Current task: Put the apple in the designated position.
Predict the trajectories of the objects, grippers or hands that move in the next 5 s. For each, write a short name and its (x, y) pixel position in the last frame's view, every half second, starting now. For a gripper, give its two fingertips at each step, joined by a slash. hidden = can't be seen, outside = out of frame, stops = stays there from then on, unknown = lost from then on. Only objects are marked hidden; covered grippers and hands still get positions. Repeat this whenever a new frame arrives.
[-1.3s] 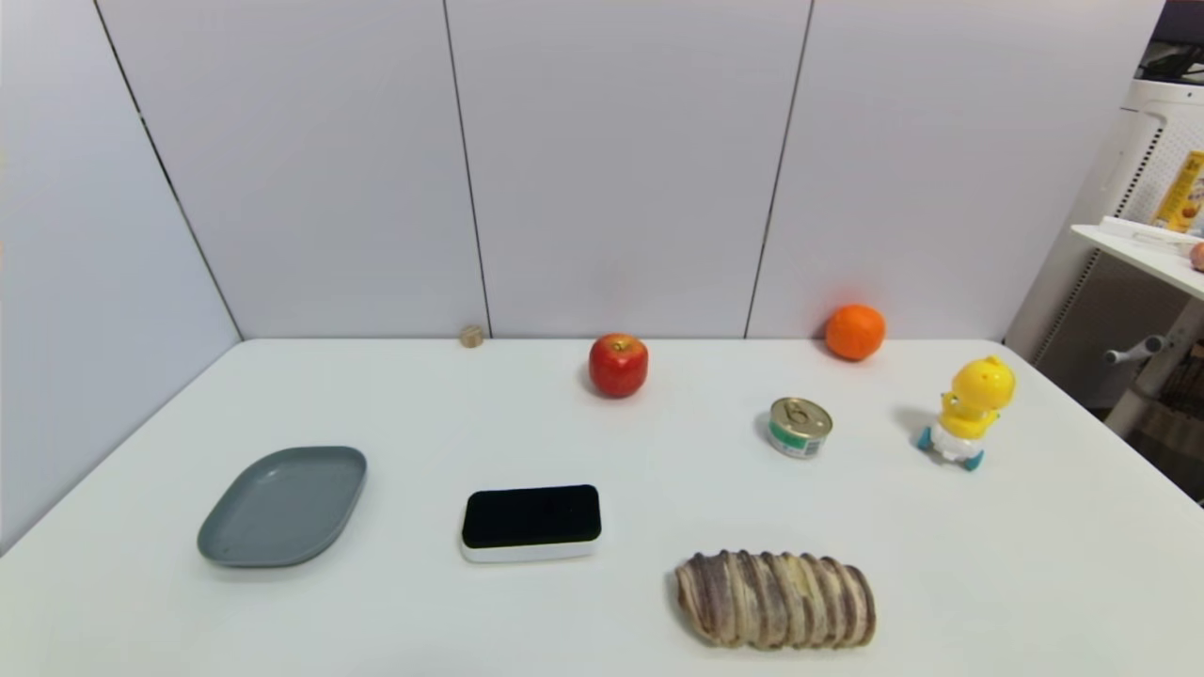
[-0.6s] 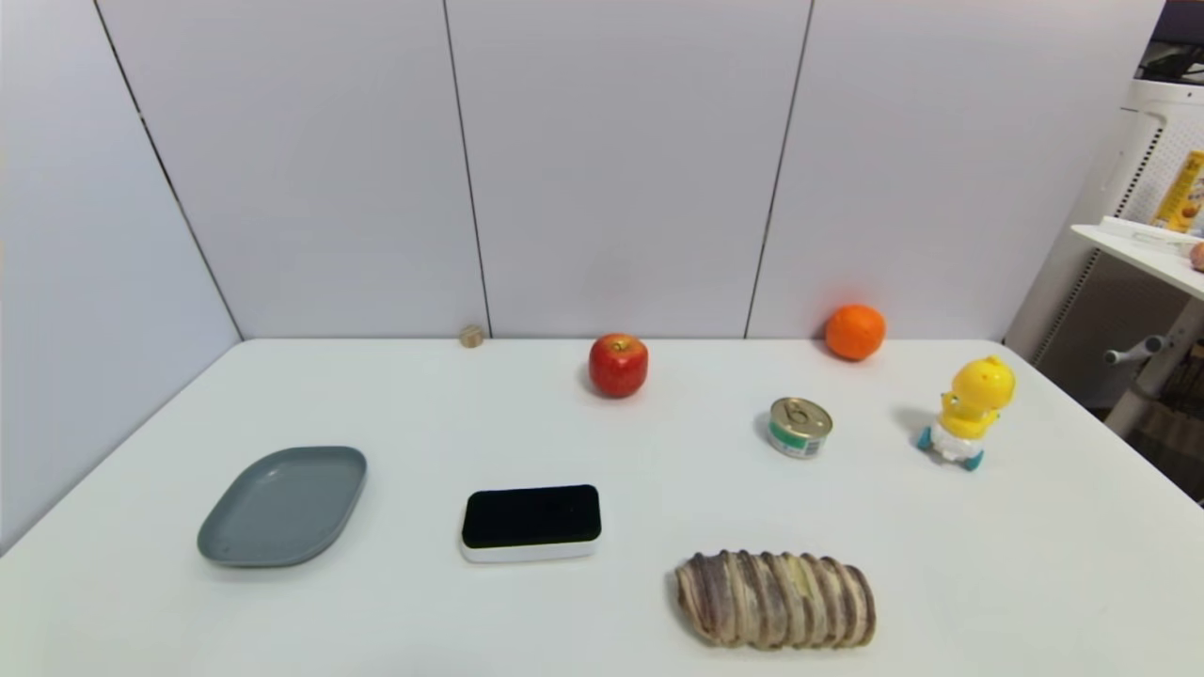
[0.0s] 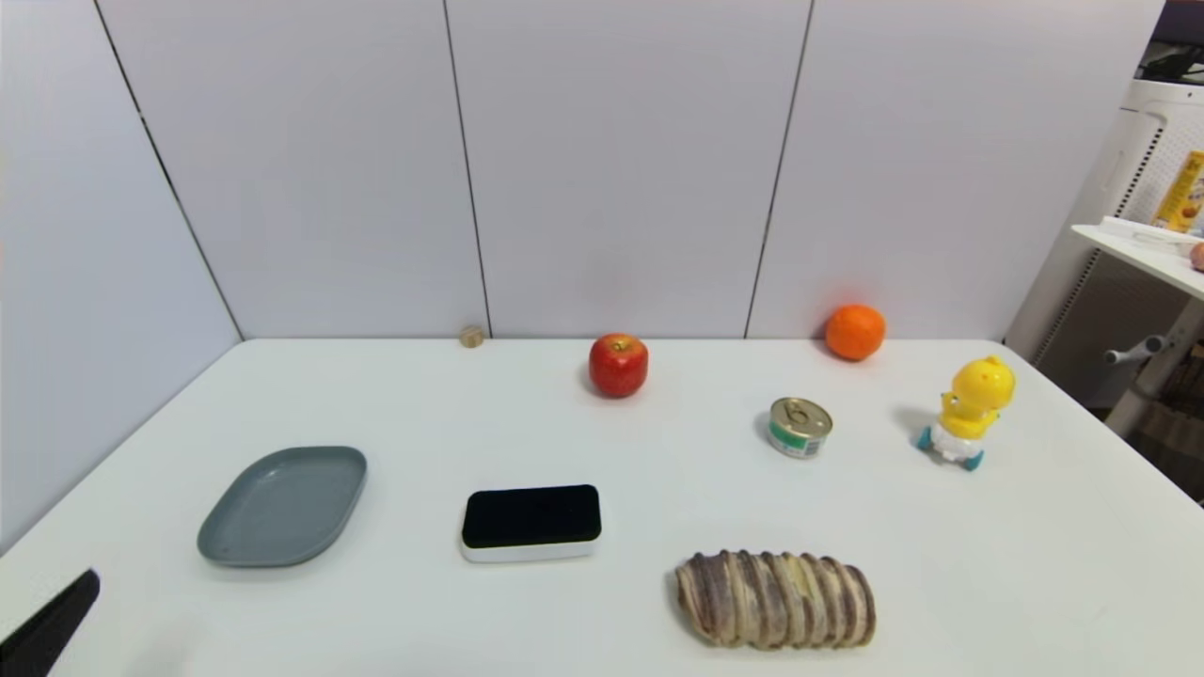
red apple: (617, 365) (617, 365) (617, 365) (617, 365) (617, 365) (617, 365) (617, 363) (608, 327) (525, 318) (381, 398) (221, 508)
robot's left gripper: outside/(67, 599) (284, 287)/(395, 339) (473, 274)/(561, 313) (543, 295)/(617, 327) (581, 309)/(647, 338) (596, 336)/(657, 364) (602, 348)/(646, 368) (599, 317)/(644, 337) (531, 286)/(586, 311) (290, 385)/(366, 413) (156, 508)/(253, 512)

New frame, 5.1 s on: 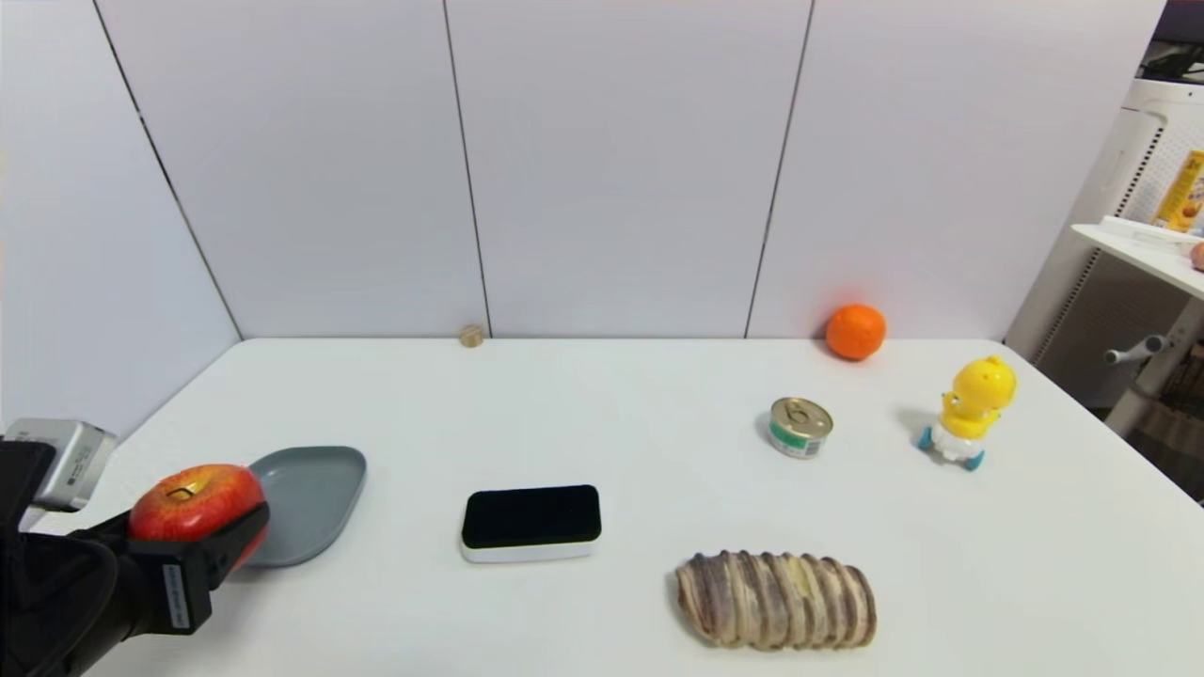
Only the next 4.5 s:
red apple: (199, 523) (222, 560) (226, 583) (228, 595) (224, 602) stops
robot's left gripper: (155, 516)/(252, 518) (177, 555)/(268, 550) (179, 581)/(269, 574) (175, 584)/(278, 576) (160, 563)/(280, 558) (87, 524)/(225, 541) outside/(129, 668) outside outside outside

